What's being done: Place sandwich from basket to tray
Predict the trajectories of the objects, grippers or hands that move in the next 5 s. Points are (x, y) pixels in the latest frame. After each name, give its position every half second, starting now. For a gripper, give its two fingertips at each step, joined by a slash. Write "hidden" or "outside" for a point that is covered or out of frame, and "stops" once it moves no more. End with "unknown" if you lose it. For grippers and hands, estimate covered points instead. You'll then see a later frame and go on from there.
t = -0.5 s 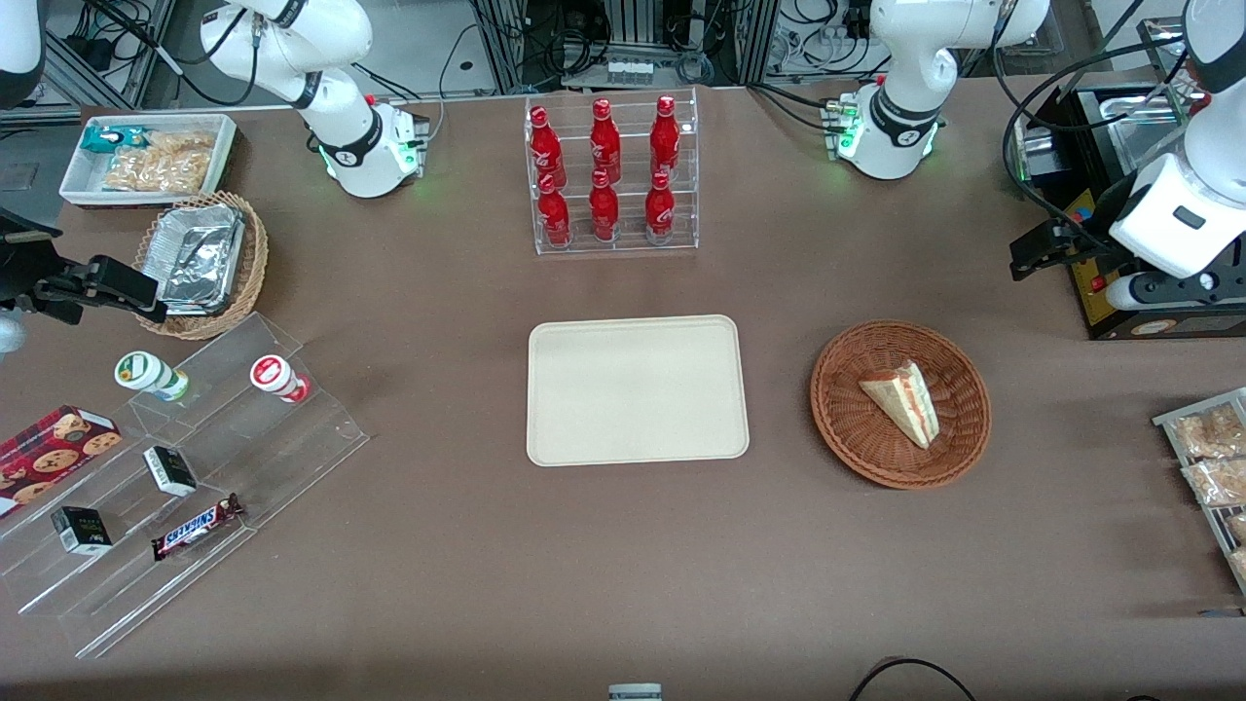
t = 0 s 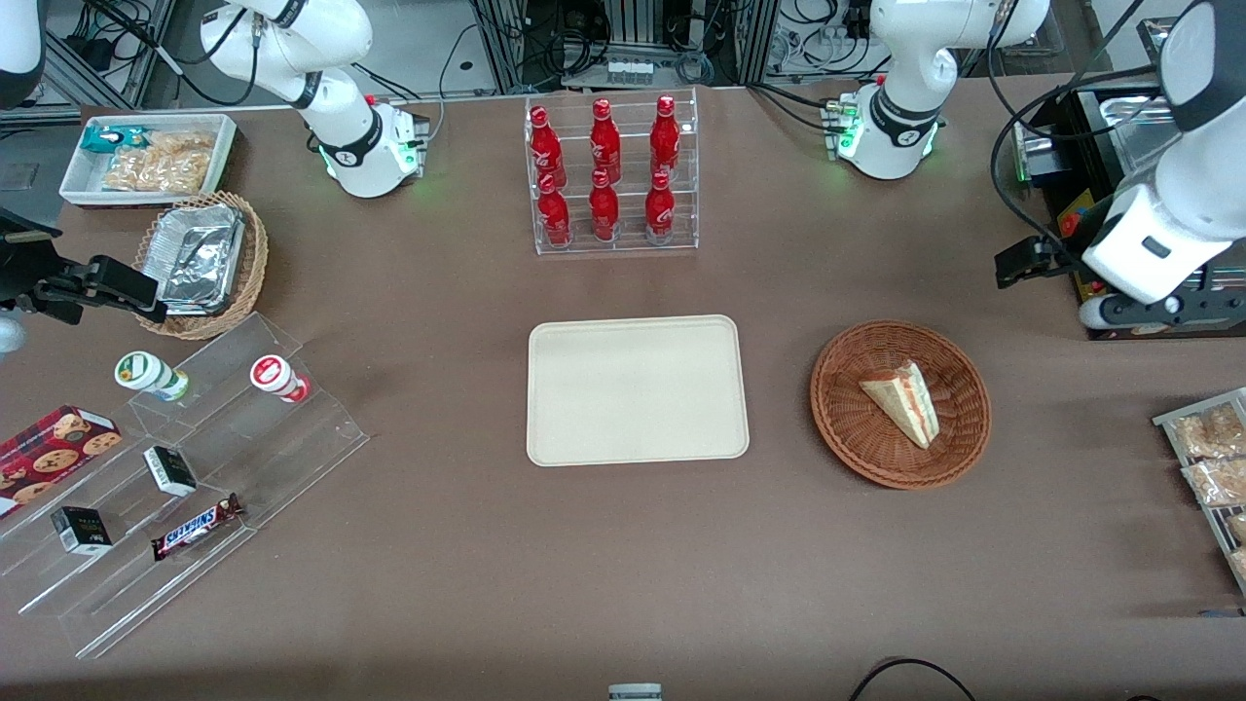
triangular sandwich: (901, 401) (901, 401) (901, 401) (901, 401) (901, 403) (901, 404) (901, 405) (898, 397) (824, 404) (722, 401) (663, 393)
gripper: (1002, 282)/(1077, 276) (952, 336)/(1017, 332) (917, 362)/(973, 353) (917, 376)/(957, 342) (911, 393)/(939, 352) (894, 405)/(922, 365) (897, 395)/(910, 377) (899, 383)/(904, 378) (827, 382)/(834, 380) (722, 376)/(730, 374) (659, 365)/(666, 363)

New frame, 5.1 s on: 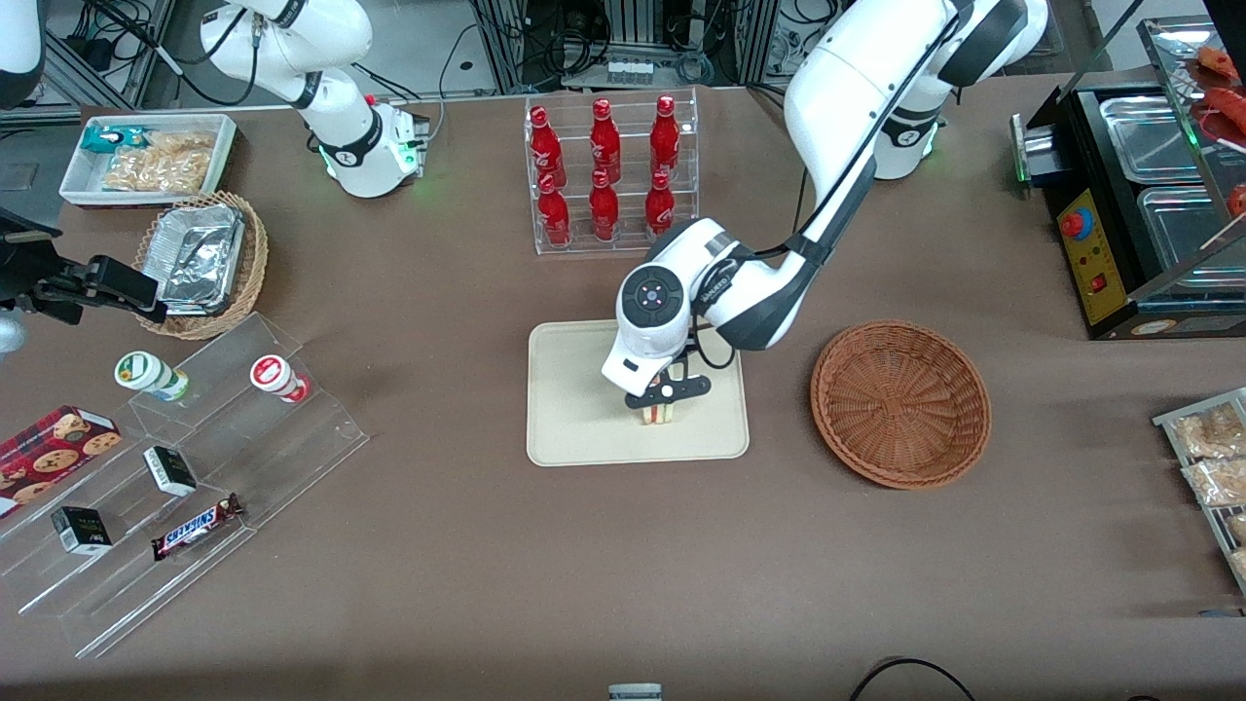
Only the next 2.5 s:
gripper: (655, 363)/(662, 361) (646, 372)/(664, 367) (627, 376)/(679, 363) (694, 384)/(749, 361) (809, 378)/(868, 361) (928, 298)/(997, 293)

